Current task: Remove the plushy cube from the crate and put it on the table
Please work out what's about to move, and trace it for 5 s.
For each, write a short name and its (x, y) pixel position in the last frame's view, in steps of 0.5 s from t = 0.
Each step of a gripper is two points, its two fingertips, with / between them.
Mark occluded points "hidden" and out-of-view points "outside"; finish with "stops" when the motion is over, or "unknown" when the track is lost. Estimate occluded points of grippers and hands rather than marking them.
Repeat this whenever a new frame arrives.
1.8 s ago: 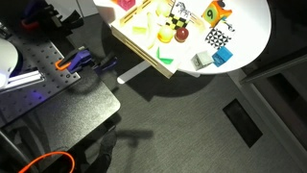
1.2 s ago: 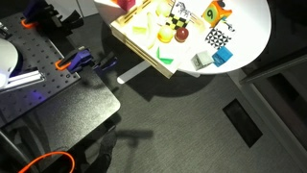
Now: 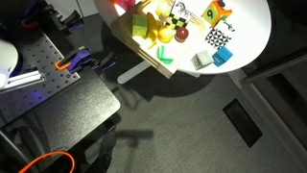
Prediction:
robot gripper: outside outside outside outside (172, 2)/(189, 16) (172, 1)/(191, 14) (171, 3)/(190, 14) (168, 5)/(189, 15) (168, 5)/(189, 15) (169, 5)/(189, 15) (172, 12)/(186, 20)

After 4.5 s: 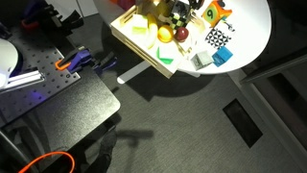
checkered plush cube with zebra picture: (178, 16) (179, 16) (179, 16) (180, 11) (180, 8) hidden hidden hidden hidden hidden hidden
wooden crate: (159, 31) (159, 31) (159, 32) (160, 30) (162, 28) (165, 22) (167, 18) stops
yellow block: (140, 25) (140, 25) (141, 24) (141, 25) (143, 25) (148, 22) (150, 21) stops
green block: (165, 54) (165, 54) (164, 54) (167, 53) (171, 50) (179, 40) (185, 34) stops
toy banana: (152, 30) (152, 30) (152, 30) (153, 30) (155, 28) (159, 23) (161, 19) stops
toy orange: (166, 34) (166, 34) (166, 34) (167, 33) (168, 30) (171, 22) (172, 17) stops
dark red toy apple: (181, 34) (182, 35) (182, 35) (183, 32) (183, 27) (182, 15) (182, 8) stops
toy lemon: (163, 10) (164, 10) (164, 10) (163, 9) (161, 7) (157, 3) (154, 0) stops
robot gripper: (169, 4)/(189, 15) (171, 11)/(187, 20) (173, 16)/(184, 23) (174, 10)/(184, 16) (175, 6)/(185, 11) outside outside outside outside outside outside

